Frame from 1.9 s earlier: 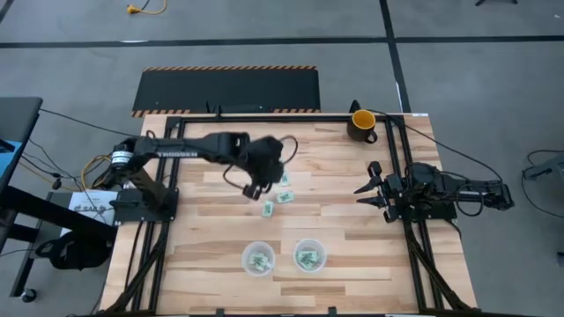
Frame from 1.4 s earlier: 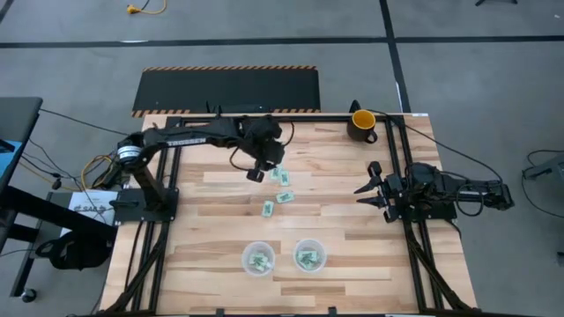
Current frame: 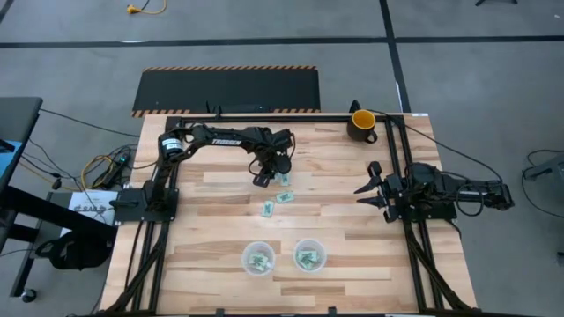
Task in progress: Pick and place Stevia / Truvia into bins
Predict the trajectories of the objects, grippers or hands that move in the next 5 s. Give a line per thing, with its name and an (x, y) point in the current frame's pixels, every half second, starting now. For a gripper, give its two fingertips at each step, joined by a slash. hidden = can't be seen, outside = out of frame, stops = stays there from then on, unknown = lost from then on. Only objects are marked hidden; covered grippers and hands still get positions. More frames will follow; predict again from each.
robot's left gripper: (278, 172)/(275, 178) (278, 173)/(275, 178) (276, 176)/(274, 181) (276, 178)/(274, 182) (275, 181)/(275, 183) (274, 181)/(273, 183) (271, 176)/(270, 177) (270, 180)/(269, 181) (261, 203)/(261, 204) (255, 228)/(254, 229) (254, 246)/(253, 247)

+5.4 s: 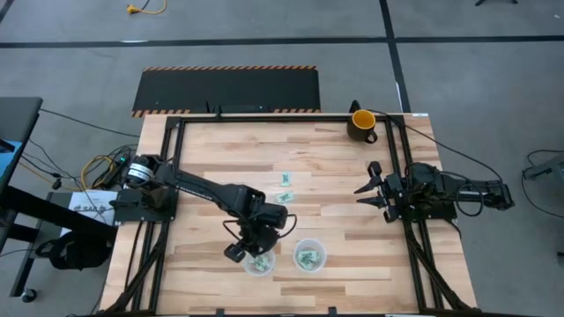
robot's left gripper: (256, 256)/(255, 258) (258, 266)/(256, 267) (261, 266)/(259, 267) (260, 266)/(259, 267) (262, 262)/(259, 265) (261, 260)/(256, 265) (262, 248)/(257, 253) (274, 208)/(270, 213) (285, 185)/(281, 190) (292, 175)/(290, 180) (294, 172)/(292, 177)

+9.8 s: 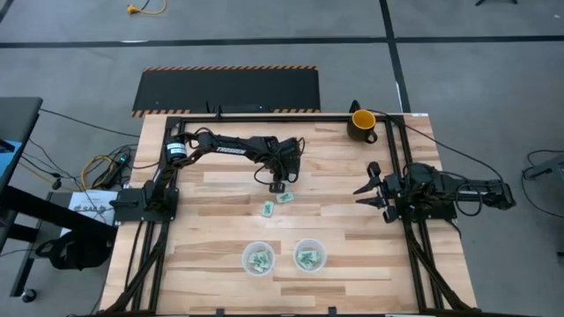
green sweetener packet: (285, 179) (285, 179) (285, 179) hidden hidden (272, 175) hidden (265, 233) hidden hidden hidden
robot's left gripper: (286, 179)/(286, 179) (287, 178)/(287, 179) (288, 176)/(288, 176) (282, 166)/(282, 166) (278, 161)/(278, 162) (274, 176)/(274, 176) (271, 210)/(271, 211) (265, 237)/(265, 237) (260, 257)/(260, 258) (260, 263)/(260, 264) (263, 257)/(263, 258)

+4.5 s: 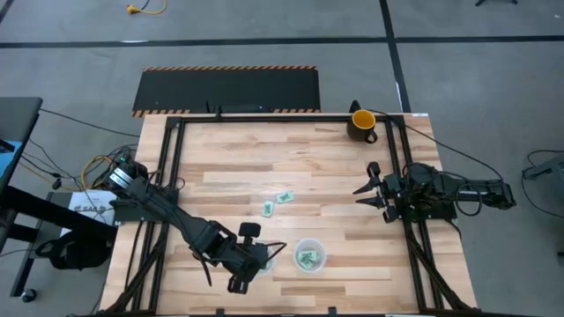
robot's left gripper: (261, 263)/(260, 264) (263, 257)/(263, 258) (263, 255)/(263, 257) (263, 253)/(262, 259) (266, 233)/(266, 239) (274, 201)/(274, 206) (285, 182)/(285, 187) (290, 187)/(290, 192) (290, 190)/(290, 196) (287, 191)/(286, 200) (286, 192)/(285, 201)

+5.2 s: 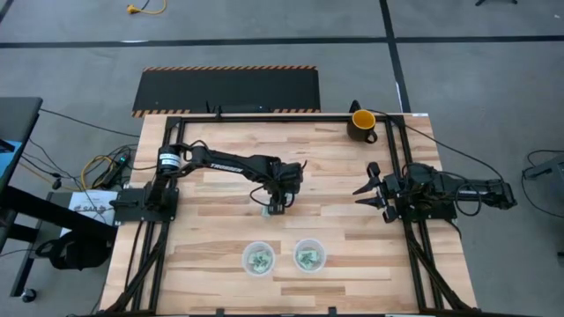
green sweetener packet: (285, 197) (285, 197) (285, 198) (285, 198) (285, 198) (284, 191) (282, 183) (272, 198) (257, 227) hidden hidden
robot's left gripper: (286, 192)/(285, 201) (286, 192)/(285, 201) (287, 194)/(286, 202) (287, 194)/(286, 202) (286, 194)/(285, 202) (286, 197)/(286, 198) (286, 183)/(286, 183) (261, 199)/(261, 199) (252, 230)/(252, 231) (256, 254)/(256, 255) (257, 265)/(257, 265)

